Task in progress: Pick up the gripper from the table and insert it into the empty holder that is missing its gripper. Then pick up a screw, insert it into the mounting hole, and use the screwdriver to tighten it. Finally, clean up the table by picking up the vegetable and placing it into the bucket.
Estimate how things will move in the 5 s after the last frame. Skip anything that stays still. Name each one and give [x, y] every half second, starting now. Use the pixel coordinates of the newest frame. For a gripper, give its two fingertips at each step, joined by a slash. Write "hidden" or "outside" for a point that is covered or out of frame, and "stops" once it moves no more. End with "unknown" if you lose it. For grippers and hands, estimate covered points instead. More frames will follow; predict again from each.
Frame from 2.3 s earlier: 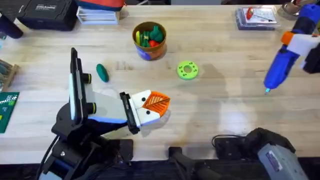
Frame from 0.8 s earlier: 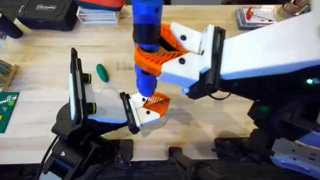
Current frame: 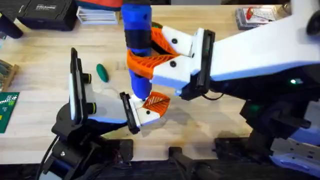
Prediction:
blue electric screwdriver: [139, 48] [139, 48] [139, 48] [140, 48] [140, 48] [139, 49] [139, 50] [148, 32] [213, 22] [232, 48] hidden
right gripper: [127, 57]/[135, 35] [127, 57]/[134, 35] [128, 57]/[135, 35] [129, 55]/[136, 33] [129, 55]/[136, 33] [128, 56]/[135, 35] [128, 57]/[135, 36] [134, 35]/[143, 13] [202, 25]/[210, 10] [224, 53]/[230, 43] [217, 69]/[230, 40]

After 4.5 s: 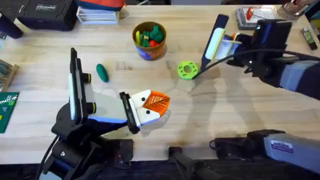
blue electric screwdriver: [232, 48] hidden [232, 59] stops
green toy cucumber: [102, 73] [102, 73] [102, 73] [102, 73] [102, 73] [102, 73] [102, 73] [102, 73] [105, 67] [123, 38] [148, 34]
left gripper: [170, 98]/[170, 99] [170, 98]/[170, 99] [168, 95]/[171, 101] [161, 82]/[176, 111] [150, 70]/[170, 96] [125, 53]/[149, 66] [92, 66]/[125, 63] [89, 78]/[115, 69] [101, 69]/[111, 66] [118, 39]/[129, 36] [138, 33]/[157, 27]
right gripper: [224, 53]/[230, 43] [217, 69]/[230, 40] [215, 55]/[239, 33] [203, 65]/[233, 48] [198, 71]/[225, 57] [198, 66]/[225, 53] [198, 66]/[224, 54] [198, 66]/[224, 54] [197, 66]/[224, 53] [195, 64]/[222, 51] [194, 64]/[221, 53]

